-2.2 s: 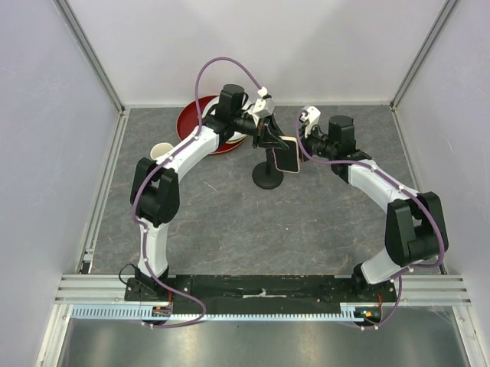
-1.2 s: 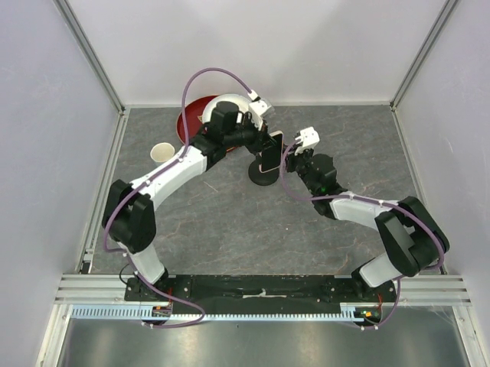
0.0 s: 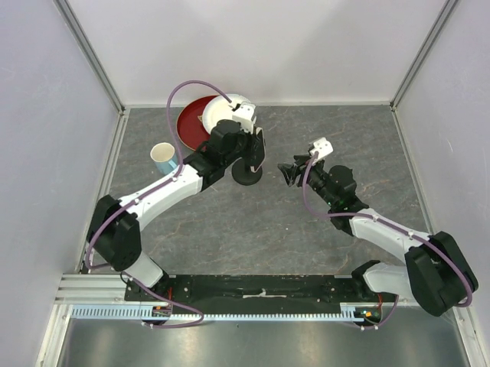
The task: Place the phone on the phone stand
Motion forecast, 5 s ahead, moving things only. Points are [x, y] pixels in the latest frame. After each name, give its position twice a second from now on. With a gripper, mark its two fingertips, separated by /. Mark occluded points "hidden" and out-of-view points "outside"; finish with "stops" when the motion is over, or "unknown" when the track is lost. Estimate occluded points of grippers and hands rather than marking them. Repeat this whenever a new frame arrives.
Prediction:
black phone in cream case: [258, 150] [256, 177] [260, 186] [257, 185] [256, 185] [252, 186] stops
black round-base phone stand: [248, 166] [247, 182] [258, 199] stops
robot's left gripper: [258, 141]/[259, 141] [261, 169]/[261, 170] [264, 179]/[264, 180] [262, 176]/[262, 177] [261, 173]/[262, 176] [249, 168]/[259, 182] [228, 147]/[241, 164] [199, 139]/[217, 145] stops
robot's right gripper: [278, 165]/[292, 156] [266, 188]/[274, 172] [261, 192]/[263, 181] [260, 190]/[261, 184] [259, 188]/[260, 184] [256, 191]/[263, 172] [260, 177]/[277, 162] [247, 175]/[273, 171] [240, 171]/[270, 169] stops

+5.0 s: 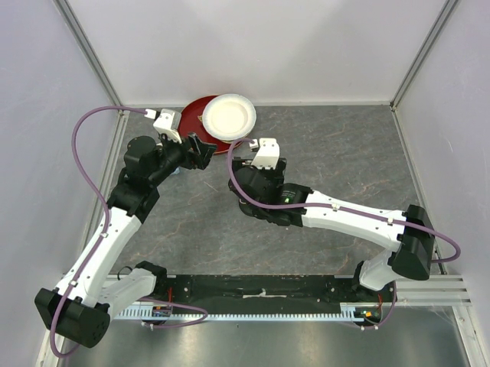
black phone in cream case: [252, 186] hidden hidden hidden hidden hidden hidden hidden [412, 139] stops
black round-base phone stand: [254, 199] [254, 199] [257, 198] [284, 192] [348, 171] [374, 168] [395, 166] [396, 167] stops
robot's left gripper: [197, 140]/[216, 145] [197, 140]/[216, 144] [198, 141]/[216, 145] [199, 142]/[217, 146] [199, 142]/[217, 146] [203, 145]/[220, 148] [209, 150]/[225, 152] [211, 151]/[226, 153] [217, 155]/[231, 157] [221, 156]/[235, 159] [222, 156]/[236, 159]
robot's right gripper: [239, 170]/[267, 171] [239, 168]/[265, 171] [240, 166]/[266, 169] [276, 151]/[301, 158] [358, 128]/[377, 146] [404, 130]/[416, 151] [424, 127]/[433, 149] [423, 128]/[430, 149] [424, 125]/[431, 146] stops

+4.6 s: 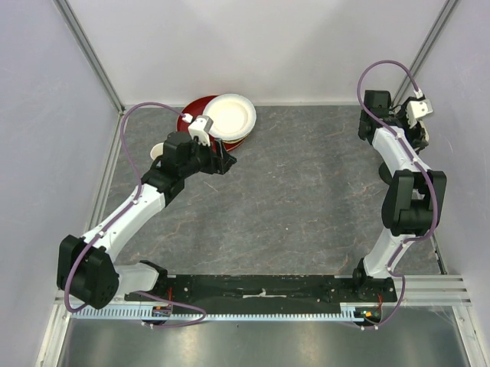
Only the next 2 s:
robot's right gripper: [424, 123]/[429, 143] [424, 119]/[429, 144] [416, 116]/[427, 138] [403, 118]/[424, 136] [323, 126]/[347, 120]

